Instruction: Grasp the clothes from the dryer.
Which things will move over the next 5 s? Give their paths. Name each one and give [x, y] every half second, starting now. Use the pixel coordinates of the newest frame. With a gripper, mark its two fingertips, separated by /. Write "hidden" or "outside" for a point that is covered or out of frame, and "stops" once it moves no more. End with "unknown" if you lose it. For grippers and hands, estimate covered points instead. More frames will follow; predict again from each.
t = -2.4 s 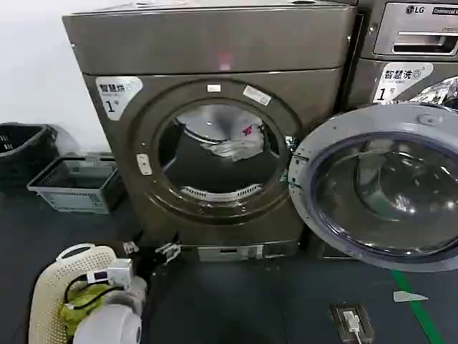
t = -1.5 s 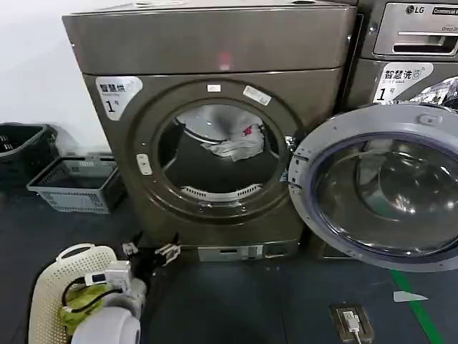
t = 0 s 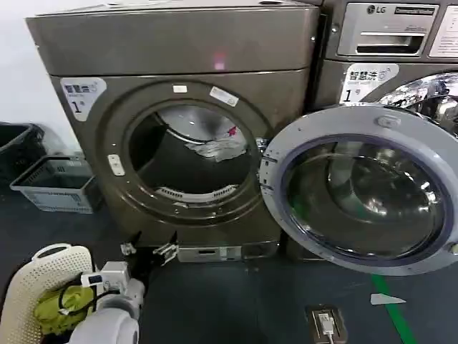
gray garment with red patch: [220, 145] [214, 145] [211, 146] [210, 147] [208, 152] [206, 159] [203, 166] [200, 172] [197, 181] [197, 195] hidden

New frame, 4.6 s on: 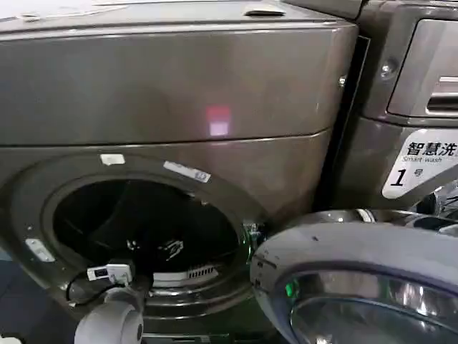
robot gripper: [144, 228]/[179, 229] [144, 229]/[179, 230] [144, 229]/[179, 231] [144, 228]/[179, 230] [146, 224]/[180, 226] [148, 214]/[180, 215] [151, 203]/[180, 204] [154, 201]/[180, 202] [154, 199]/[179, 200] [151, 196]/[175, 198] [148, 196]/[171, 198]

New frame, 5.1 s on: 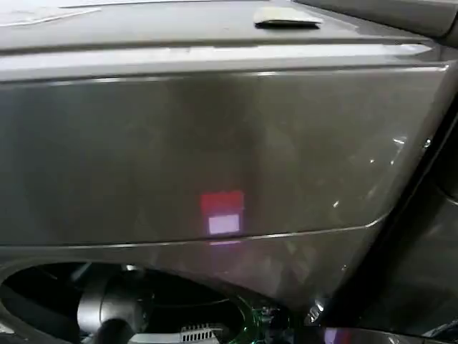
robot gripper: [147, 196]/[170, 198] [145, 199]/[168, 201] [145, 202]/[166, 204] [149, 206]/[162, 206] [154, 208]/[158, 209] [154, 208]/[158, 209] [155, 205]/[160, 206] [159, 203]/[164, 204] [163, 202]/[167, 203] stops

